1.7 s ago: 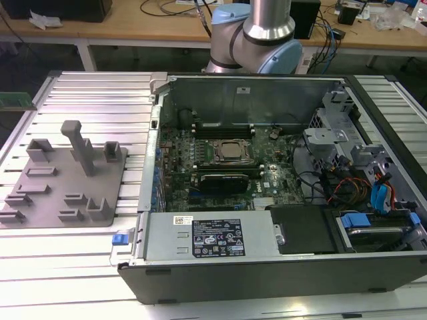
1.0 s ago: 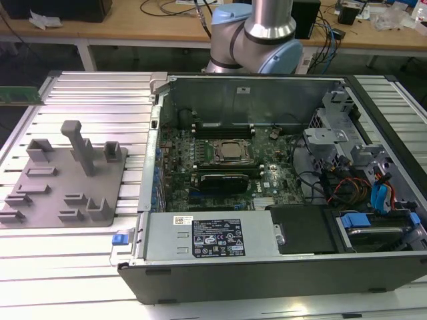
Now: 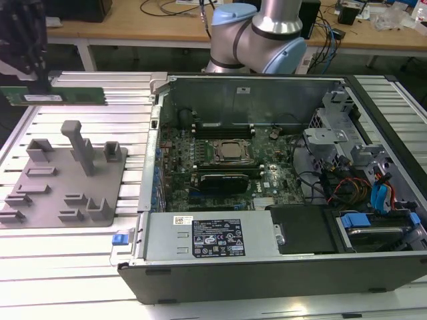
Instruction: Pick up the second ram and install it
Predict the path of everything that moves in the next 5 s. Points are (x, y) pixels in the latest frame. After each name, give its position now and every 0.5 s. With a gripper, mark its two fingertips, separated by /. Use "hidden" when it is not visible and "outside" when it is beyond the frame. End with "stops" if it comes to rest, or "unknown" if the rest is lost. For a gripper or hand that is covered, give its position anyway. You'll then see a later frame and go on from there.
green RAM stick: (53, 96) (84, 96) (113, 97) (142, 97) (170, 98) (201, 99) (224, 105) (240, 110) (243, 116) (242, 119) (240, 122)
gripper: (45, 109)/(45, 109) (74, 109)/(74, 109) (110, 109)/(110, 109) (134, 109)/(134, 109) (157, 109)/(157, 109) (179, 109)/(179, 109) (214, 114)/(214, 114) (230, 118)/(230, 118) (233, 123)/(233, 123) (232, 127)/(232, 127) (231, 129)/(231, 129)

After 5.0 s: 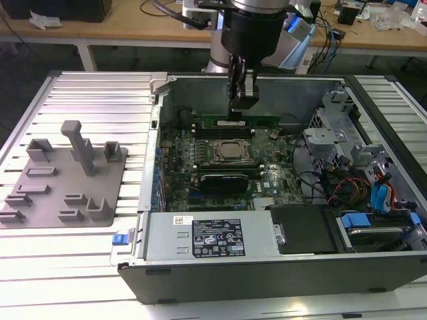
green RAM stick: (240, 122) (238, 124) (236, 126) (234, 128) (233, 133) (231, 137) (231, 140) (231, 143) (231, 146) (232, 149) (231, 151)
gripper: (231, 129)/(231, 129) (229, 131)/(229, 131) (225, 134)/(225, 134) (224, 136)/(224, 136) (223, 138)/(223, 138) (223, 142)/(223, 142) (222, 146)/(222, 146) (222, 149)/(222, 149) (222, 152)/(222, 152) (223, 155)/(223, 155) (223, 158)/(223, 158)

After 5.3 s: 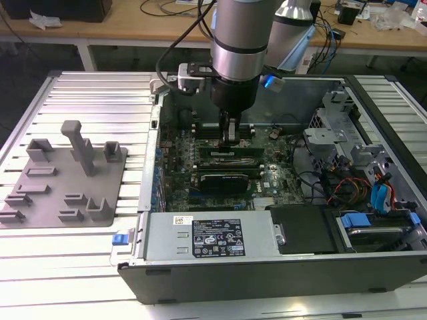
green RAM stick: (231, 153) (231, 154) (230, 154) (230, 155) (230, 156) (230, 157) (230, 159) (230, 160) stops
gripper: (222, 158)/(222, 158) (222, 159)/(222, 159) (222, 159)/(222, 159) (222, 159)/(222, 159) (221, 162)/(221, 162) (221, 162)/(221, 162) (221, 164)/(221, 164) stops

